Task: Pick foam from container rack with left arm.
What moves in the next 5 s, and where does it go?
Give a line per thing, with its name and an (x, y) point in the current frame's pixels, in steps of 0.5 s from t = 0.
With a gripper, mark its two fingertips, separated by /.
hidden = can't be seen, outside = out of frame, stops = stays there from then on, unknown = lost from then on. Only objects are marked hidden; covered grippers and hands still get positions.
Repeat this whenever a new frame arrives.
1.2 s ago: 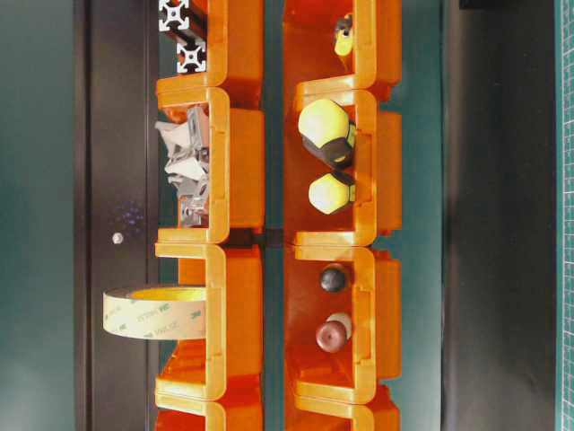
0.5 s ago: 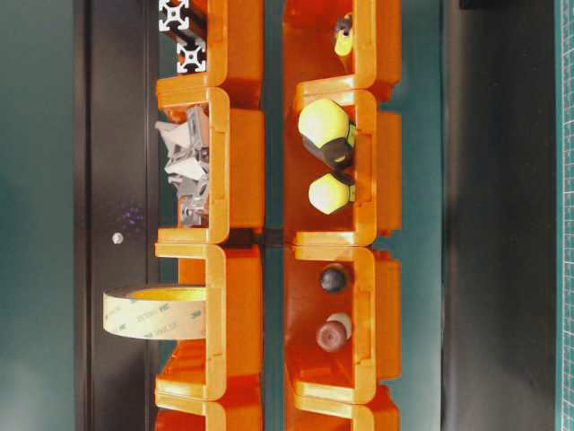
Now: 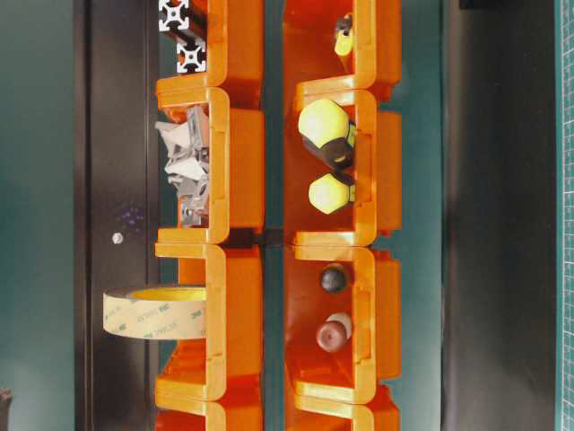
roll of foam tape: (167, 312) (167, 312) (167, 312) (166, 311) (164, 309) (93, 308) (22, 307) (271, 317) (451, 308) (520, 301) hidden
black two-finger gripper: (0, 357)/(6, 392) (9, 341)/(81, 381) (57, 298)/(137, 343) (89, 279)/(140, 326) (116, 267)/(132, 315) (95, 252)/(72, 304) (75, 238)/(12, 294) (338, 234)/(245, 298) (390, 282)/(370, 308) (374, 298)/(387, 302) (353, 279)/(365, 283)

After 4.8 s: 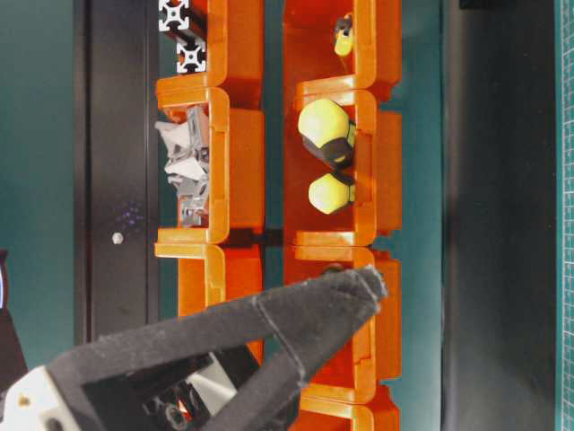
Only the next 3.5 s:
black two-finger gripper: (370, 280)/(382, 286) (331, 278)/(342, 280) outside outside outside outside outside outside

